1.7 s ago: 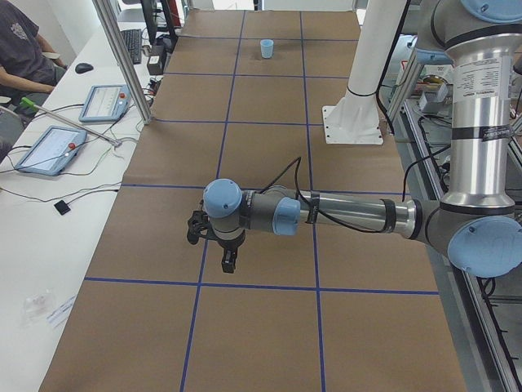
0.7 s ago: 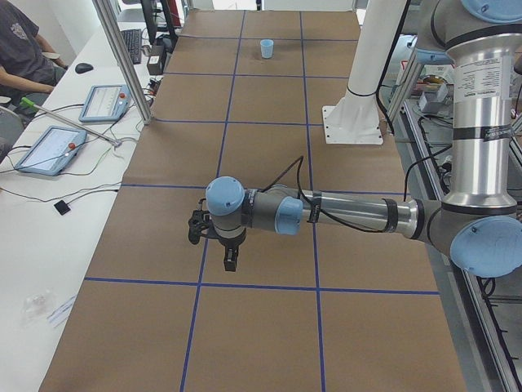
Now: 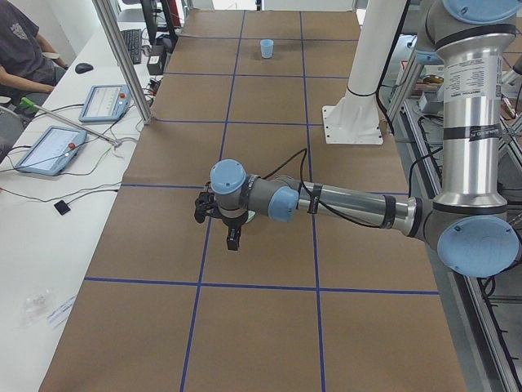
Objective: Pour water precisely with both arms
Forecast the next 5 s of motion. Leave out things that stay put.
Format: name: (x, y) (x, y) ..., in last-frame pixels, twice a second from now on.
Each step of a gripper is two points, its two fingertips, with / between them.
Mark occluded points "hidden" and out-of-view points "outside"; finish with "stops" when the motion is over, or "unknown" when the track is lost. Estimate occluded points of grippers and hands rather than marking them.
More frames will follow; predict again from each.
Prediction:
pale green bowl: (243, 210) (243, 210) (243, 210) (243, 210) hidden hidden hidden hidden hidden (240, 115) (240, 117)
robot's left gripper: (236, 245)/(240, 220) (242, 231)/(245, 209) (231, 229)/(235, 208) (232, 229)/(236, 209) (237, 233)/(241, 215) (245, 225)/(245, 221) (240, 189)/(240, 188) (245, 145)/(245, 144) (241, 126)/(241, 125) stops

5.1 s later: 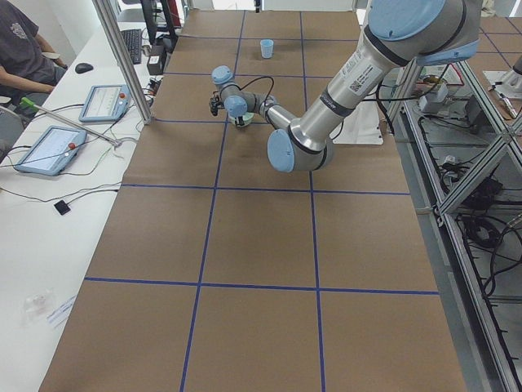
robot's left gripper: (243, 125)/(243, 125) (243, 126)/(242, 120) (239, 116)/(238, 99) stops
robot's right gripper: (260, 12)/(259, 6) (260, 12)/(259, 6) (260, 12)/(257, 6) (267, 24)/(260, 18) (275, 29)/(268, 25) (274, 30)/(268, 26) (276, 38)/(269, 32) (278, 41)/(271, 36) (279, 45)/(271, 39) (277, 47)/(270, 41) (275, 50)/(268, 43)

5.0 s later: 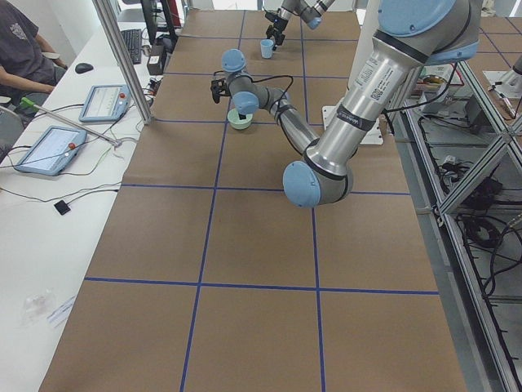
light blue cup: (267, 48) (267, 48) (267, 48) (266, 48) (264, 49) (262, 49) (253, 62) (243, 75) (236, 86) (237, 91) (239, 97)
robot's left gripper: (243, 118)/(242, 100) (243, 119)/(242, 100) (243, 118)/(242, 100) (243, 118)/(242, 100) (243, 118)/(242, 100) (243, 118)/(242, 99) (238, 122)/(237, 104) (229, 142)/(230, 123) (223, 159)/(224, 139) (223, 163)/(224, 143) (224, 165)/(225, 146)
robot's right gripper: (275, 50)/(268, 43) (274, 50)/(267, 44) (273, 51)/(266, 45) (273, 51)/(266, 45) (272, 51)/(265, 45) (266, 52)/(261, 47) (243, 65)/(238, 59) (235, 81)/(230, 73) (243, 95)/(237, 85) (243, 102)/(236, 91) (244, 102)/(235, 92)

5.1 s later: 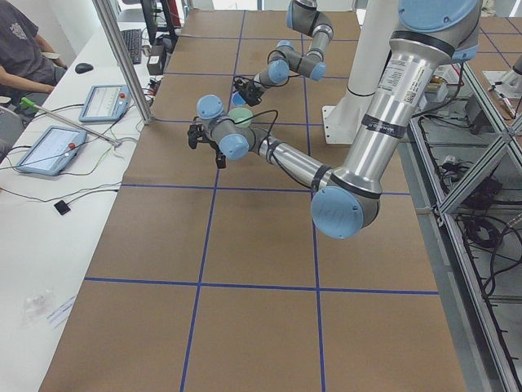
light blue cup: (239, 98) (238, 98) (238, 97) (238, 95) (238, 94) (239, 82) (239, 68) (242, 52) (249, 47) (257, 44) (258, 44)
robot's left gripper: (224, 166)/(225, 147) (227, 171)/(228, 151) (229, 171)/(228, 150) (229, 172)/(229, 152) (229, 172)/(229, 151) (228, 169)/(228, 148) (229, 161)/(229, 141) (229, 157)/(230, 136) stops
robot's right gripper: (244, 102)/(236, 92) (244, 100)/(235, 91) (246, 97)/(237, 88) (245, 94)/(237, 86) (245, 95)/(236, 86) (243, 100)/(236, 89) (244, 76)/(239, 64) (245, 58)/(242, 49) (257, 49)/(255, 42) (259, 46)/(259, 40) (260, 47)/(260, 41)

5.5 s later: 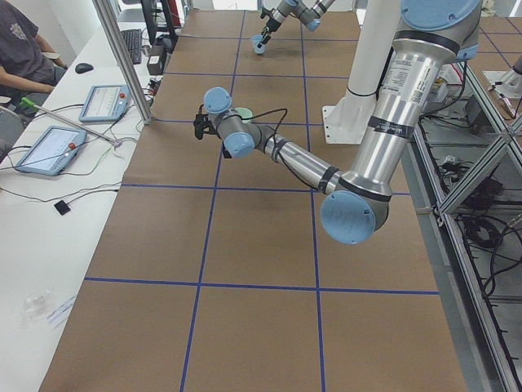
pale green bowl: (240, 118) (240, 118) (240, 118) hidden hidden hidden (240, 118) (240, 118) (240, 118) (240, 125) (239, 139)
robot's left gripper: (230, 155)/(231, 134) (230, 154)/(231, 133) (231, 152)/(232, 131) (233, 148)/(234, 127) (233, 148)/(234, 128) (234, 136)/(235, 118) (238, 129)/(239, 115) (241, 130)/(242, 117) (243, 130)/(243, 123) (242, 124)/(242, 124) (238, 131)/(238, 131)
robot's right gripper: (261, 46)/(260, 41) (263, 45)/(262, 39) (264, 45)/(263, 38) (265, 40)/(264, 33) (258, 24)/(257, 19) (249, 10)/(249, 5) (249, 6)/(250, 1) (250, 1)/outside stops

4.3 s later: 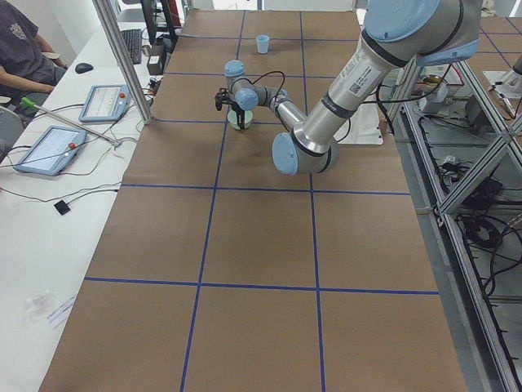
pale green bowl: (240, 118) (239, 132) (239, 147) (245, 175) (251, 203) (256, 229) stops
robot's left gripper: (243, 129)/(243, 125) (239, 121)/(239, 120) (240, 160)/(240, 160) (247, 210)/(247, 210) (253, 235)/(253, 234) (247, 241)/(249, 225) (235, 229)/(242, 205) (234, 247)/(239, 220) (239, 255)/(243, 228) (241, 256)/(245, 228) (238, 264)/(243, 237)

